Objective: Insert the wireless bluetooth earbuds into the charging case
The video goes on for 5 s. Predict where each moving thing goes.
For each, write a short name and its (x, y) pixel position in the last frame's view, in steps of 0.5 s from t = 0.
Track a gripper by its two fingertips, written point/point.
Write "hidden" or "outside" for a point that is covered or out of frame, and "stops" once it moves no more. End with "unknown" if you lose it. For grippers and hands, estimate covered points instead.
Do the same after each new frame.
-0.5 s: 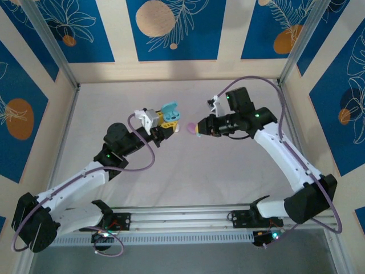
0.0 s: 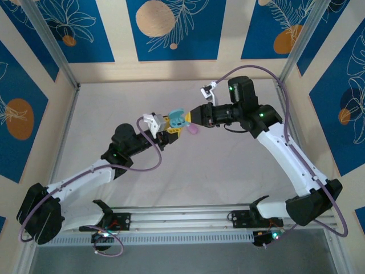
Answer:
blue earbud: (187, 124) (181, 124) (175, 124) (173, 125) (174, 125) (174, 124) (174, 124) (174, 123) (175, 123) hidden hidden
robot's right gripper: (185, 119)/(187, 120) (175, 120)/(177, 120) (172, 119)/(174, 119) (172, 120)/(175, 120) (172, 120)/(175, 120) (172, 120)/(176, 120) (173, 117)/(177, 117) (176, 116)/(179, 116) (191, 105)/(195, 104) (189, 103)/(194, 105) (181, 106)/(187, 108)

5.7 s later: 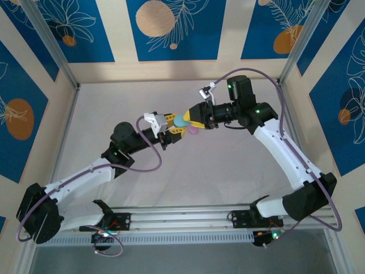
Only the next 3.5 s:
blue charging case: (181, 121) (181, 122) (190, 135) (186, 148) (188, 149) stops
robot's left gripper: (182, 119)/(186, 127) (182, 119)/(187, 128) (173, 113)/(184, 129) (166, 112)/(180, 126) (157, 110)/(173, 122) (130, 114)/(152, 119) (103, 134)/(125, 134) (107, 134)/(127, 134)
robot's right gripper: (184, 119)/(187, 122) (182, 120)/(184, 123) (192, 133)/(194, 136) (186, 145)/(189, 148) (189, 145)/(196, 149) (219, 127)/(234, 130) (236, 133)/(250, 134) (228, 129)/(242, 126)

